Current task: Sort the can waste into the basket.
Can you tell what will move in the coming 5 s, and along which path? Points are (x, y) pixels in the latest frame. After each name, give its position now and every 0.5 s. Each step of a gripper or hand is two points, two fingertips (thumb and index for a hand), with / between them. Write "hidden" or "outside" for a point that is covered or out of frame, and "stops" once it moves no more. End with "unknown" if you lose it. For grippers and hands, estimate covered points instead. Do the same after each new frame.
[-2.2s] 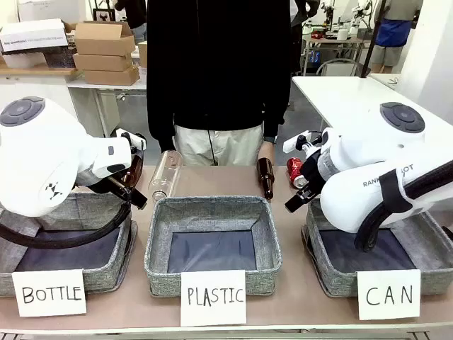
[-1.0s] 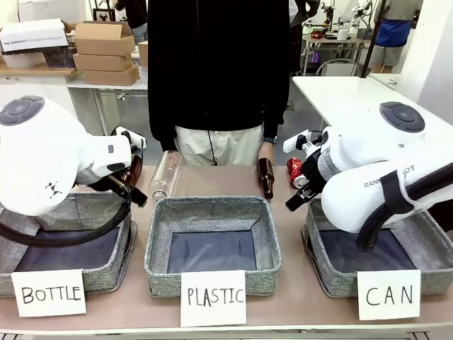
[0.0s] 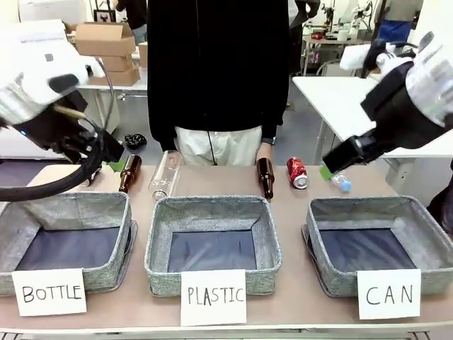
brown glass bottle: (130, 172) (130, 172) (130, 172) (129, 165) (166, 85) (178, 34) (108, 137) (61, 239) (68, 246) (71, 246) (72, 248)
hand on the left: (176, 166)/(171, 172) (172, 155)/(165, 159) (167, 144)/(159, 147) (140, 156)/(120, 159) (166, 79)/(163, 84) (178, 29)/(179, 38) (123, 136)/(98, 145) (86, 203)/(60, 211) (124, 132)/(118, 140) (163, 167)/(158, 173) (162, 171)/(157, 176)
hand on the right: (258, 163)/(262, 169) (258, 163)/(262, 169) (258, 163)/(263, 169) (257, 163)/(262, 169) (257, 163)/(262, 169) (257, 163)/(261, 170) (258, 161)/(263, 168) (258, 159)/(263, 165) (253, 161)/(258, 168) (246, 162)/(251, 166) (248, 161)/(253, 166)
robot's left gripper: (117, 168)/(78, 159) (55, 113)/(48, 137) (11, 92)/(23, 138) (1, 92)/(15, 137) stops
robot's right gripper: (368, 157)/(329, 172) (388, 158)/(373, 132) (444, 133)/(451, 82) (435, 151)/(436, 104) (438, 152)/(436, 107) (355, 157)/(323, 146) (357, 161)/(325, 153) (336, 146)/(307, 147) (311, 162)/(285, 163) (308, 173)/(284, 174) (304, 176)/(289, 177)

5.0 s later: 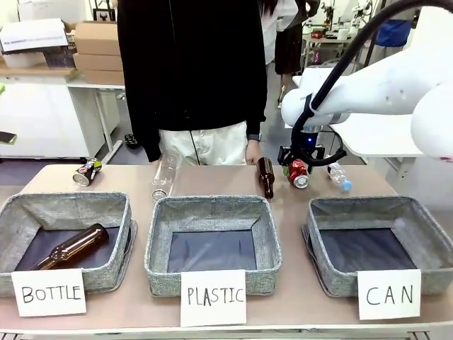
large clear plastic bottle: (166, 175) (166, 175) (173, 161) (180, 147) (199, 86) (217, 31) (206, 128) (195, 225) (195, 244) stops
red soda can: (297, 173) (295, 174) (300, 166) (305, 159) (328, 171) (357, 197) (357, 220) (356, 244) (359, 248) (362, 248) (364, 248)
hand on the left: (162, 171)/(157, 176) (163, 168)/(158, 174) (178, 153)/(162, 159) (192, 138)/(166, 145) (210, 82)/(185, 81) (225, 33)/(206, 22) (223, 118)/(190, 116) (221, 203)/(175, 211) (204, 203)/(171, 211) (185, 181)/(169, 188) (174, 168)/(169, 174)
hand on the right: (248, 161)/(253, 166) (246, 163)/(251, 168) (249, 163)/(253, 168) (252, 164)/(256, 169) (253, 164)/(258, 170) (254, 165)/(258, 170) (256, 163)/(260, 169) (257, 160)/(262, 167) (254, 161)/(258, 166) (249, 161)/(253, 166) (247, 161)/(252, 165)
robot's right gripper: (304, 176)/(289, 177) (295, 176)/(295, 176) (302, 175)/(289, 175) (306, 162)/(293, 161) (327, 162)/(313, 159) (375, 206)/(364, 204) (388, 223)/(378, 222) (392, 221)/(376, 219) (387, 212)/(370, 207) (382, 154)/(395, 118) (378, 159)/(389, 124)

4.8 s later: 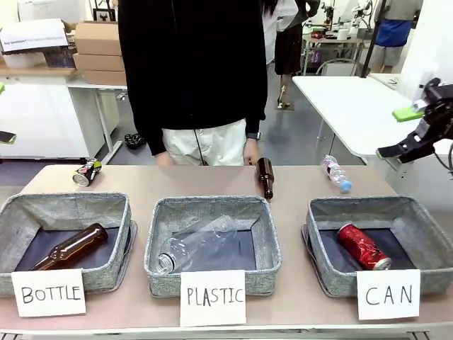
brown glass bottle: (265, 176) (265, 176) (265, 176) (263, 172) (253, 150) (243, 128) (235, 93) (227, 58) (218, 23) stops
hand on the left: (173, 168)/(168, 174) (176, 168)/(171, 175) (180, 169)/(175, 175) stops
hand on the right: (246, 161)/(250, 166) (250, 159)/(256, 164) (255, 157)/(262, 161) (256, 153)/(265, 157) (244, 139)/(256, 147) (233, 125)/(248, 137) (231, 90)/(236, 105) (228, 55)/(225, 72) (226, 21)/(214, 40) stops
robot's left gripper: (1, 92)/(15, 136) (1, 92)/(15, 137) (1, 92)/(15, 137) (34, 99)/(26, 127) (67, 139)/(36, 139) (65, 140)/(33, 141) (86, 158)/(59, 160) (102, 171)/(77, 174) (103, 179)/(83, 181) (98, 178)/(86, 180) (97, 179)/(86, 180)

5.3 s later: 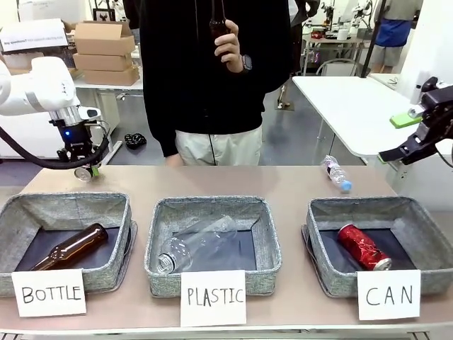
crushed black and lime can: (86, 166) (55, 169) (25, 172) (68, 177) (225, 181) (283, 179) (244, 174) (205, 170) (168, 168) (154, 165) (201, 162)
robot's left gripper: (96, 175)/(85, 176) (74, 132)/(61, 136) (14, 189)/outside (44, 188)/(31, 192) (234, 194)/(225, 188) (300, 191)/(296, 189) (320, 187)/(314, 185) (309, 189)/(304, 187) (134, 184)/(146, 180) (134, 179)/(146, 175) (189, 176)/(197, 169)
robot's right gripper: (381, 159)/(392, 124) (381, 158)/(392, 124) (381, 159)/(392, 124) (387, 156)/(397, 122) (452, 205)/outside (419, 226)/(416, 188) (419, 226)/(416, 188) (395, 204)/(396, 164) (416, 225)/(412, 188) stops

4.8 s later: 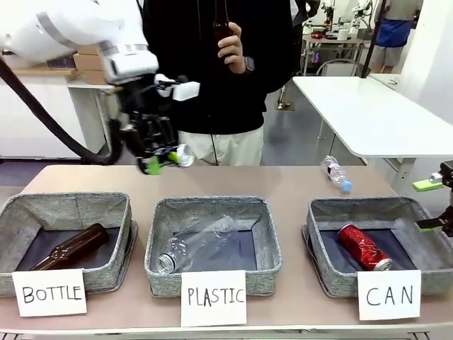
brown glass bottle: (222, 26) (222, 26) hidden (222, 24) (222, 24) (221, 23) (215, 20) (208, 16) (184, 45) (131, 124) (79, 202)
red soda can: (364, 248) (364, 248) (364, 248) (365, 246) (369, 242) (372, 238) stops
crushed black and lime can: (166, 159) (254, 167) (324, 183) (350, 211) (350, 239) (350, 260) stops
hand on the left: (185, 169)/(180, 174) (184, 169)/(180, 174) (184, 169)/(179, 174) (185, 169)/(180, 174) (185, 169)/(180, 174) (187, 157)/(182, 163) (195, 97)/(193, 106) (204, 38)/(203, 49) (197, 21)/(195, 33) (165, 68)/(160, 78) (133, 115)/(125, 124)
hand on the right: (230, 23)/(218, 44) (229, 23)/(217, 44) outside (229, 21)/(218, 42) (229, 21)/(218, 42) (230, 23)/(218, 42) (232, 29)/(219, 43) (234, 35)/(221, 43) (238, 55)/(226, 60) (243, 97)/(238, 102) (248, 138)/(249, 143)
robot's left gripper: (152, 175)/(162, 170) (239, 182)/(248, 177) (342, 211)/(346, 203) (341, 212)/(344, 205) (356, 224)/(361, 210) (349, 212)/(352, 192) (232, 131)/(228, 125) (60, 120)/(53, 134) (25, 118)/(16, 143) stops
robot's right gripper: (418, 226)/(414, 188) (418, 226)/(414, 188) (418, 226)/(415, 188) (418, 226)/(414, 188) (418, 226)/(414, 188) (418, 226)/(415, 188) (402, 208)/(399, 173) (330, 153)/(331, 114) (317, 132)/(319, 92) stops

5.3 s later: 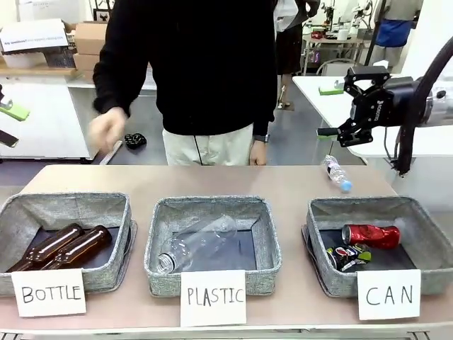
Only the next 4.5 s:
small water bottle with blue cap: (337, 174) (337, 174) (337, 174) (322, 152) (285, 100) (248, 47) (228, 14) (236, 200) (236, 255) (232, 254)
hand on the left: (113, 144)/(103, 151) (148, 160)/(141, 166) (168, 170)/(163, 176) (170, 171)/(165, 176) (175, 170)/(170, 176) (179, 170)/(174, 176) (180, 169)/(176, 175) (176, 166)/(171, 173) (175, 164)/(170, 170) (171, 169)/(166, 174)
hand on the right: (251, 163)/(256, 168) (247, 164)/(252, 169) (245, 164)/(250, 169) (245, 143)/(247, 149) (241, 88)/(237, 100) (237, 33)/(228, 50) (236, 0)/(224, 18) (229, 194)/(248, 213) (232, 220)/(253, 246) (251, 157)/(256, 159)

